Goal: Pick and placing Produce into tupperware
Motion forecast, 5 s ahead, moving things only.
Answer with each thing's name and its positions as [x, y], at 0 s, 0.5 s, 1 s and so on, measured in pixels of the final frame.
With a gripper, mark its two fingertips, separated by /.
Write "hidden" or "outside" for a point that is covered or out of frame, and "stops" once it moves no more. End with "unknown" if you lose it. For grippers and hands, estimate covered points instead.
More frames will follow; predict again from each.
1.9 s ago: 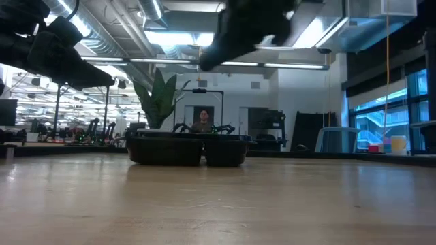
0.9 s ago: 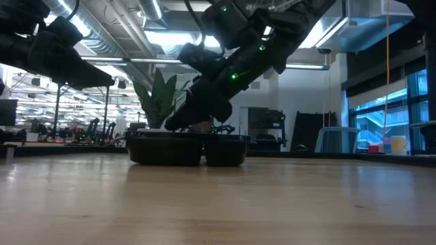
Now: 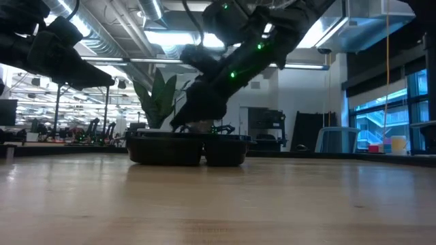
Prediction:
black divided food container: [188, 148] [188, 148] [188, 148] [188, 148] [188, 148] [188, 148] [188, 148] [188, 148] [191, 148] [195, 148] [193, 136]
robot's left gripper: [114, 84]/[111, 81] [115, 82]/[112, 79] [118, 74]/[118, 73] [117, 87]/[118, 85] [118, 101]/[120, 99] stops
robot's right gripper: [171, 126]/[176, 120] [209, 86]/[209, 85] [215, 92]/[217, 93] [223, 102]/[227, 104] [218, 127]/[220, 129] [216, 133]/[216, 134] [213, 134]/[212, 134] [215, 147]/[214, 147] [215, 147]/[215, 147] [216, 147]/[216, 147] [220, 132]/[220, 132]

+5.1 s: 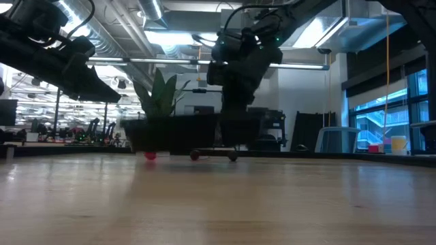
black divided food container: [193, 133] [162, 104] [159, 119] [155, 134] [151, 149] stops
robot's right gripper: [218, 128]/[218, 128] [202, 119]/[202, 119] [203, 137]/[203, 137] [206, 148]/[207, 148] [207, 148]/[208, 149] [206, 148]/[208, 149] [206, 148]/[208, 149] [206, 146]/[209, 150] [202, 141]/[208, 148] [202, 140]/[209, 148] [206, 90]/[212, 103]

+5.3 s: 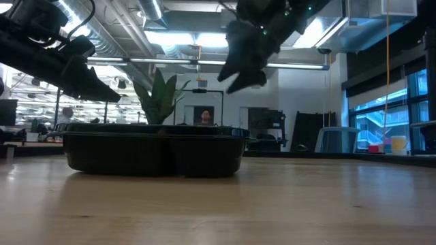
robot's right gripper: [218, 81]/[226, 93] [229, 115]/[240, 124] [229, 138]/[241, 142] [226, 144]/[239, 148] [226, 145]/[238, 149] [226, 151]/[239, 154] [229, 158]/[239, 161] [232, 165]/[237, 166] [235, 166]/[235, 166] [227, 156]/[228, 156] [204, 128]/[206, 130]

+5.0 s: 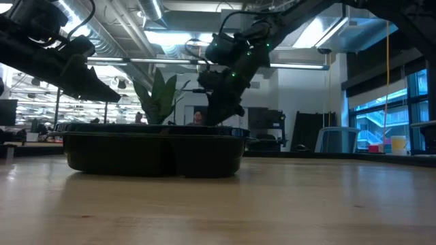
robot's right gripper: [204, 128]/[206, 130] [200, 123]/[208, 128] [210, 131]/[217, 136] [209, 137]/[215, 141] [213, 154]/[218, 154] [209, 154]/[213, 153] [210, 154]/[215, 154] [211, 154]/[216, 154] [213, 162]/[216, 161] [214, 163]/[215, 162] [214, 141]/[216, 141]

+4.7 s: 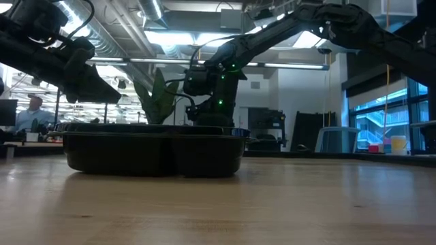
robot's right gripper: [215, 162]/[217, 162] [216, 125]/[218, 126] [204, 106]/[206, 108] [214, 130]/[218, 133] [203, 134]/[208, 137] [204, 146]/[210, 148] [204, 145]/[210, 148] [203, 140]/[214, 146] [195, 94]/[202, 103] [187, 117]/[187, 120] [191, 144]/[191, 143]

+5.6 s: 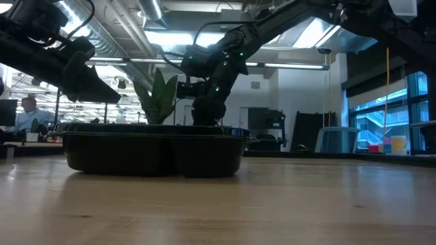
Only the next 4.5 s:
robot's right gripper: [189, 145]/[189, 144] [189, 150]/[190, 149] [194, 159]/[194, 158] [194, 159]/[194, 158] [194, 139]/[195, 139] [162, 87]/[163, 90] [149, 99]/[151, 101] [136, 120]/[140, 122] [129, 120]/[133, 123] [129, 120]/[133, 123]

